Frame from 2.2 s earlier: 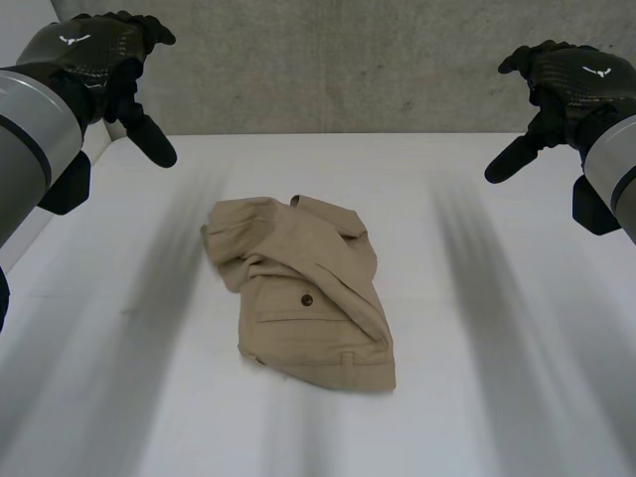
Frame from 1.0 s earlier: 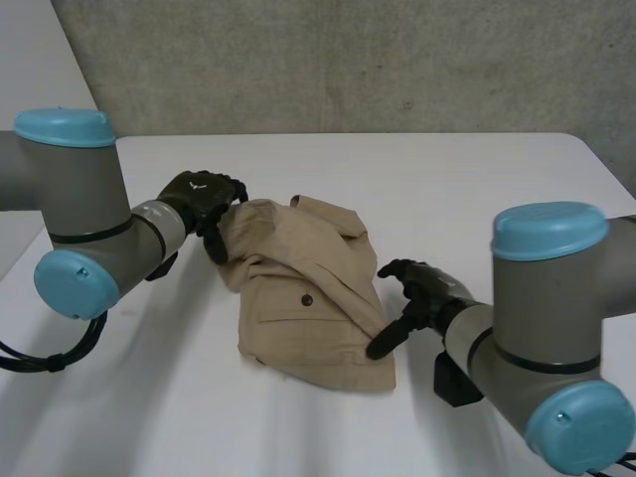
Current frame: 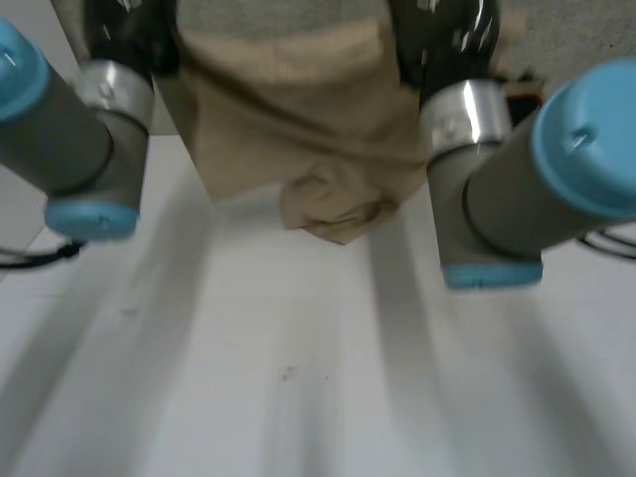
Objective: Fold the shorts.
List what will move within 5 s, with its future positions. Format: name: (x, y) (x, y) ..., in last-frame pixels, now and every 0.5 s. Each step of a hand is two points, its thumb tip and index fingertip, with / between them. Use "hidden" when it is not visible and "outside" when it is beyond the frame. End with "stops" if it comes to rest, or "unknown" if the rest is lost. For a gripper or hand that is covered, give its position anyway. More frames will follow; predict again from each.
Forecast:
khaki shorts: (313, 121) (332, 189) (351, 256) (363, 217) (363, 20) (347, 203) (341, 252) (335, 300) (333, 321) stops
left black-gloved robot hand: (172, 68)/(178, 48) (184, 148)/(194, 127) (196, 228)/(209, 206) (204, 276)/(219, 253) outside (229, 250)/(238, 232) (227, 261)/(254, 215) (224, 271)/(269, 198) (247, 249)/(286, 184) (237, 241)/(256, 205) (219, 255)/(237, 210)
right black-gloved robot hand: (409, 84)/(404, 65) (442, 152)/(434, 132) (475, 220)/(463, 199) (495, 260)/(481, 240) outside (421, 241)/(410, 218) (433, 297)/(420, 275) (445, 353)/(430, 333) (452, 388)/(434, 366) (455, 385)/(438, 362) (457, 377)/(440, 356)

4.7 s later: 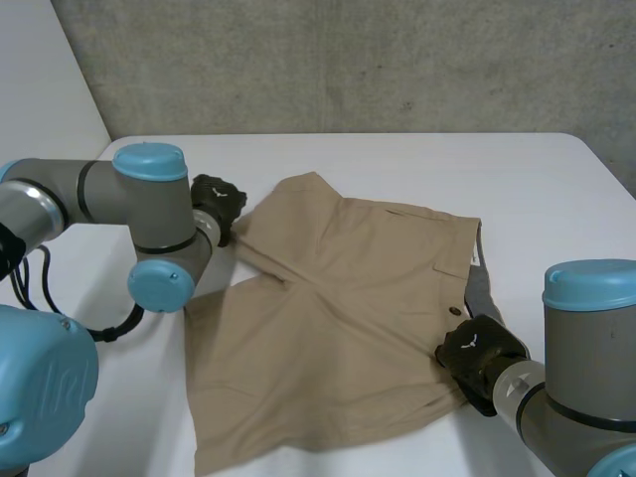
khaki shorts: (332, 320) (330, 322) (326, 305) (324, 301) (334, 276) (345, 244) (347, 236) (347, 234) (346, 237) (342, 246) (339, 256)
left black-gloved robot hand: (228, 241)/(240, 218) (213, 265)/(235, 204) (203, 357)/(228, 265) (222, 444)/(242, 345) (238, 349)/(252, 282) (252, 211)/(258, 182) (244, 203)/(251, 162) (231, 228)/(240, 163) (225, 231)/(235, 147) (233, 200)/(237, 106) (240, 169)/(239, 66)
right black-gloved robot hand: (457, 381)/(440, 359) (457, 375)/(440, 354) (455, 323)/(440, 298) (446, 304)/(432, 279) (440, 268)/(426, 242) (434, 224)/(421, 198) (445, 238)/(433, 197) (459, 267)/(449, 207) (447, 283)/(433, 211) (396, 279)/(369, 203) (345, 275)/(306, 196)

